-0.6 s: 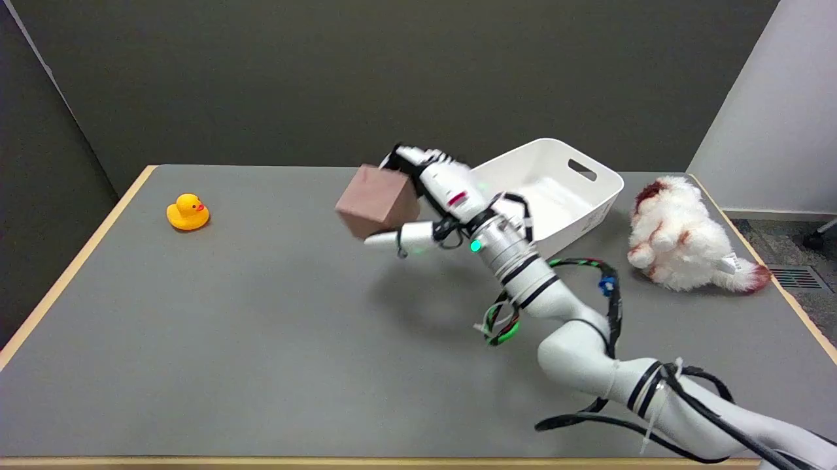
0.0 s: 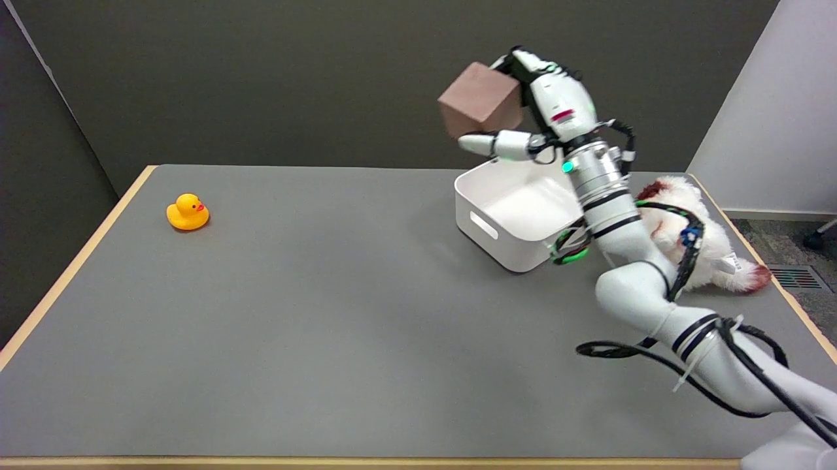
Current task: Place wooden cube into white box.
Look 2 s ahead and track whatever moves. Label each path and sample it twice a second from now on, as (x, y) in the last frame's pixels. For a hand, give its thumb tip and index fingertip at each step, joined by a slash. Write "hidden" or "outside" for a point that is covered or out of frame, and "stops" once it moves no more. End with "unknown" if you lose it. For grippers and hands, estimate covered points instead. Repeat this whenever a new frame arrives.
pinkish brown wooden cube: (480, 102) (509, 134) (539, 166) (548, 195) (550, 195)
white robot hand: (460, 141)/(492, 68) (495, 153)/(528, 87) (530, 165)/(564, 106) (544, 163)/(590, 103) (572, 130)/(615, 74)

